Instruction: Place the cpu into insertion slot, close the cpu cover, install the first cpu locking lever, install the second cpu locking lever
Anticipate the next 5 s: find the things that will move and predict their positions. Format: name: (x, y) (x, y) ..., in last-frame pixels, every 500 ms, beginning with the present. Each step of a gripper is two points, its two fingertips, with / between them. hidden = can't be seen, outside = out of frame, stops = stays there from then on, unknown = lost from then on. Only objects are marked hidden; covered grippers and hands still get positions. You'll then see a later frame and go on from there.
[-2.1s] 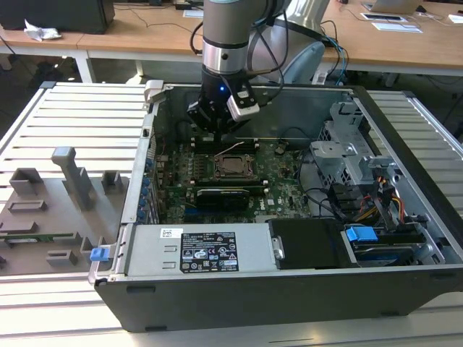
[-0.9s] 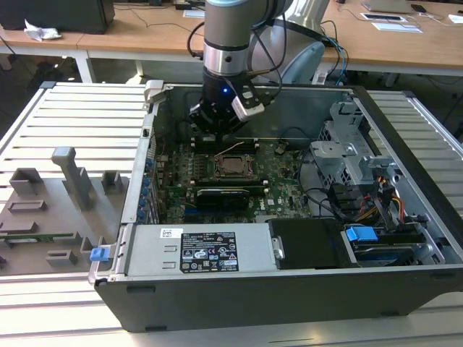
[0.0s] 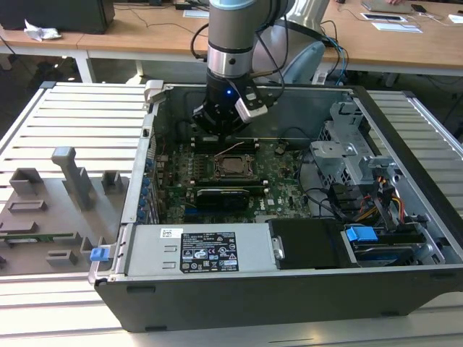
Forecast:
gripper: (221, 149)/(221, 149) (226, 149)/(225, 149) (229, 150)/(229, 150) (231, 152)/(231, 152) (232, 154)/(232, 154) (233, 155)/(232, 155) (234, 155)/(233, 155) (236, 155)/(236, 155) stops

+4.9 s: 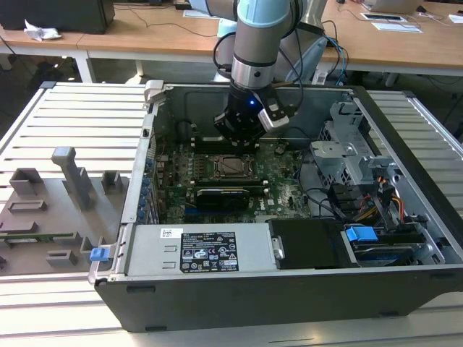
gripper: (239, 154)/(239, 154) (240, 152)/(239, 152) (241, 159)/(240, 159) (242, 166)/(241, 166) (243, 171)/(242, 171) (243, 168)/(243, 168) (243, 166)/(243, 166) (244, 163)/(244, 163) (244, 158)/(244, 158) stops

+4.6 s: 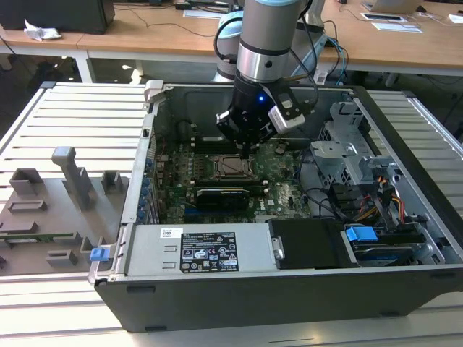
gripper: (244, 158)/(244, 158) (244, 158)/(244, 158) (245, 158)/(244, 158) (245, 161)/(245, 161) (245, 164)/(245, 164) (244, 162)/(244, 162) (244, 160)/(244, 160) (244, 161)/(244, 161) (244, 162)/(244, 162) (243, 168)/(243, 168) (247, 169)/(247, 169)

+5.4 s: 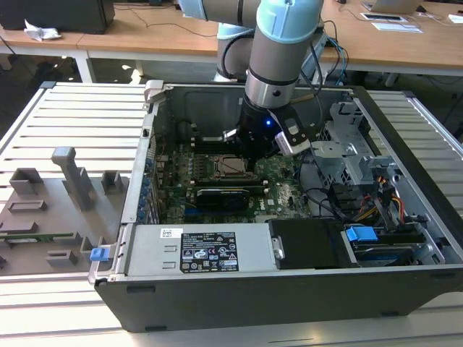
metal cpu locking lever: (232, 168) (232, 170) (232, 172) (231, 175) stops
gripper: (250, 170)/(250, 170) (250, 173)/(250, 173) (244, 175)/(243, 175) (234, 177)/(234, 177) (227, 179)/(226, 179) (219, 180)/(219, 180) (212, 181)/(212, 181) (212, 180)/(211, 180) (211, 178)/(211, 178) (212, 178)/(212, 178) (212, 172)/(212, 172)

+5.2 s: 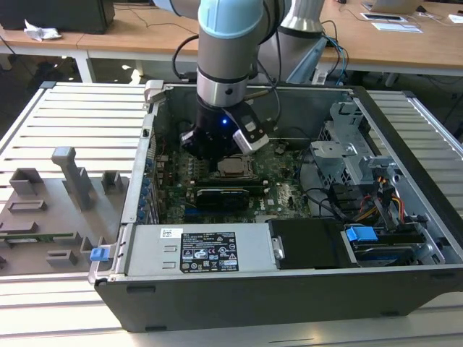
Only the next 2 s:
gripper: (213, 170)/(213, 170) (219, 171)/(219, 171) (229, 172)/(228, 172) (233, 163)/(232, 163) (233, 155)/(233, 155)

